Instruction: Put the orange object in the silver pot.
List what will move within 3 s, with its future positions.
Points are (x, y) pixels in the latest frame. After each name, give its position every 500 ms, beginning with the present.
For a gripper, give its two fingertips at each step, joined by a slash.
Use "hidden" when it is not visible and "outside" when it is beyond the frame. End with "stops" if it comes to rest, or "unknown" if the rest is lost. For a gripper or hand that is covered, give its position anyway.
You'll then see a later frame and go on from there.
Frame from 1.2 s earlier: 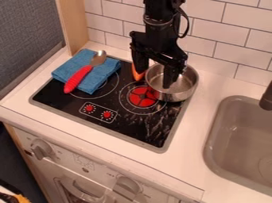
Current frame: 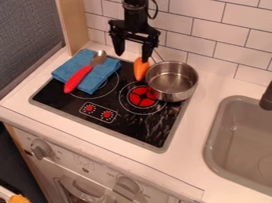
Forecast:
orange toy carrot: (141, 68) (136, 70) (138, 72) (152, 61) (187, 61) (197, 68) (181, 76)
silver pot: (171, 80) (174, 80) (176, 81) (178, 81) stops
black robot gripper: (119, 55)/(144, 62) (126, 67)/(147, 72) (130, 70)/(148, 74) (143, 55)/(161, 61) (178, 54)/(197, 62) (189, 56)/(210, 65) (183, 52)/(209, 63)

